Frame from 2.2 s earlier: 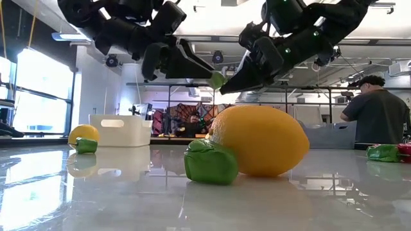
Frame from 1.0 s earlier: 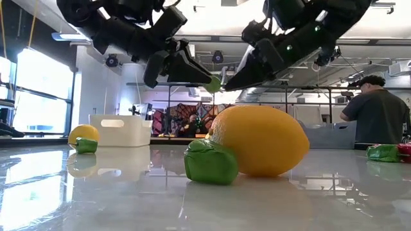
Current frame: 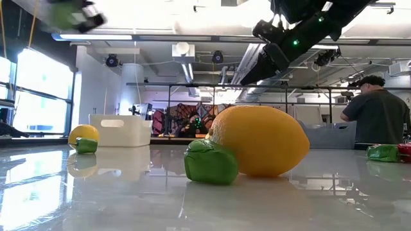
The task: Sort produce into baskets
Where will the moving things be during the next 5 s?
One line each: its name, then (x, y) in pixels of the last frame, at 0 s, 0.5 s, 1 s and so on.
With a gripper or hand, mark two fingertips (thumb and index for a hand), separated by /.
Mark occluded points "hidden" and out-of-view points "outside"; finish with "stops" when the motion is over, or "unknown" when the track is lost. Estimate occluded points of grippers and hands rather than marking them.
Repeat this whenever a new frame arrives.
robot's left gripper: (59, 11)/(51, 2) outside outside outside (64, 72)/(63, 72) (160, 61)/(160, 61) (175, 73)/(175, 73) (183, 74)/(183, 74) (180, 81)/(180, 81) (179, 84)/(179, 84) (179, 84)/(179, 84)
robot's right gripper: (241, 84)/(242, 83) (245, 88)/(245, 88) (243, 87)/(245, 87) (243, 85)/(244, 86) (243, 85)/(244, 86) (255, 90)/(255, 90) (324, 95)/(325, 95) (375, 122)/(372, 120) (382, 139)/(375, 138) (384, 140)/(375, 138) (391, 146)/(379, 143)

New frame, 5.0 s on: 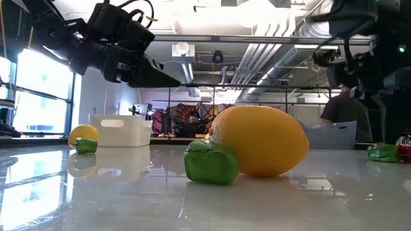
small red berry: (376, 148) (378, 146) (360, 141) (329, 132) (300, 109) (300, 118) hidden hidden hidden hidden hidden
robot's left gripper: (179, 84)/(179, 84) (179, 84)/(179, 84) (179, 83)/(179, 83) (172, 71)/(172, 71) (173, 69)/(173, 69) (173, 68)/(173, 68) (173, 68)/(173, 68) (173, 68)/(173, 68) (173, 69)/(173, 69) (174, 68)/(174, 68) (179, 68)/(179, 68)
robot's right gripper: (391, 146)/(379, 143) (390, 151)/(379, 148) (387, 150)/(383, 148) (326, 127)/(326, 127) (289, 101)/(290, 101) (300, 121)/(301, 121) (299, 136)/(301, 137) (295, 135)/(302, 136) (294, 102)/(299, 103) (281, 98)/(282, 99) (278, 99)/(278, 99)

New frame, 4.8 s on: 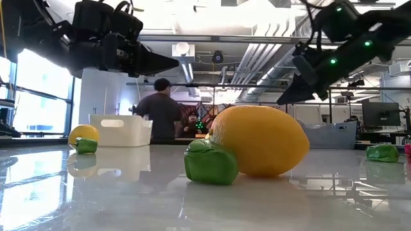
robot's left gripper: (178, 64)/(178, 64) (177, 77)/(177, 77) (192, 80)/(192, 80) (202, 97)/(204, 98) (208, 111)/(214, 114) (202, 115)/(211, 116) (202, 116)/(211, 116) (201, 119)/(211, 119) (204, 131)/(214, 133) (205, 139)/(214, 142) (203, 139)/(211, 142)
robot's right gripper: (278, 104)/(278, 104) (274, 91)/(274, 91) (274, 93)/(274, 93) (272, 92)/(272, 92) (268, 90)/(268, 90) (268, 90)/(268, 90) (268, 90)/(268, 90) (266, 86)/(266, 86) stops

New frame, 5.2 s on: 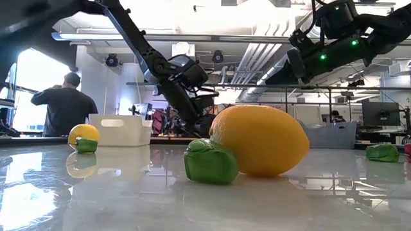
yellow lemon: hidden hidden hidden (211, 137) (211, 137) (211, 137) (208, 137) (195, 121) (158, 103) (131, 104) (121, 121)
human hand: outside outside outside (29, 6)/(46, 18) outside (102, 28)/(122, 46) (60, 63)/(94, 76) outside outside outside outside
robot's left gripper: (203, 140)/(210, 143) (201, 130)/(205, 132) (197, 127)/(200, 133) (205, 118)/(209, 123) (207, 113)/(206, 119) (208, 127)/(205, 134) (204, 133)/(202, 139) (188, 120)/(186, 122) (161, 78)/(161, 79) (126, 97)/(124, 99) (117, 119)/(115, 121)
robot's right gripper: (265, 84)/(265, 84) (265, 84)/(265, 84) (266, 84)/(266, 84) (266, 84)/(266, 84) (265, 84)/(265, 84) (265, 84)/(265, 84) (265, 84)/(265, 84) (266, 87)/(266, 87) (269, 94)/(269, 94) stops

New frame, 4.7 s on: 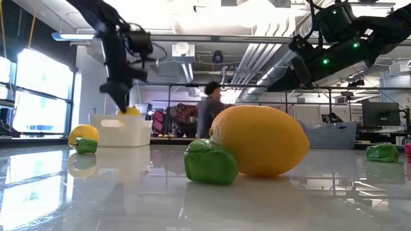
yellow lemon: (129, 116) (116, 124) (113, 121) hidden hidden hidden hidden hidden hidden hidden hidden
robot's left gripper: (125, 109)/(124, 111) (118, 117)/(117, 118) (109, 113)/(113, 114) (101, 130)/(105, 132) (108, 118)/(114, 123) (130, 121)/(134, 123) (150, 120)/(150, 120) (156, 116)/(156, 116) (182, 113)/(182, 113) (184, 107)/(184, 107) (167, 101)/(167, 101)
robot's right gripper: (268, 91)/(268, 91) (268, 91)/(268, 91) (268, 91)/(268, 91) (268, 91)/(268, 91) (268, 91)/(268, 91) (268, 91)/(268, 91) (268, 91)/(268, 91) (268, 91)/(268, 91) (267, 90)/(267, 90) (267, 90)/(267, 90) (263, 73)/(263, 73)

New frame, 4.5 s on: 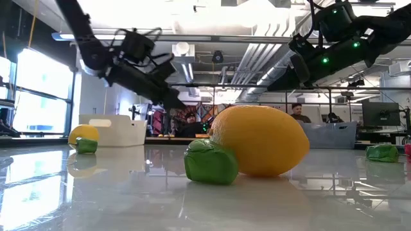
small green pepper: (382, 153) (382, 153) (382, 153) (382, 153) (383, 153) (387, 153) (372, 144) (232, 62) (219, 19) (220, 8) (201, 7)
robot's left gripper: (184, 107)/(184, 107) (167, 101)/(167, 101) (170, 98)/(170, 98) (170, 93)/(169, 93) (170, 95)/(170, 95) (169, 98)/(169, 98) (170, 93)/(170, 93) (179, 80)/(179, 80) (206, 49)/(205, 47) (211, 38)/(209, 35) (211, 28)/(209, 23)
robot's right gripper: (267, 90)/(267, 90) (263, 73)/(263, 73) (302, 86)/(302, 86) (353, 119)/(353, 122) (376, 145)/(375, 146) (379, 163)/(376, 163) (354, 152)/(354, 152) (221, 58)/(222, 60) (212, 13)/(212, 15) (214, 0)/(214, 3) (193, 4)/(194, 6)

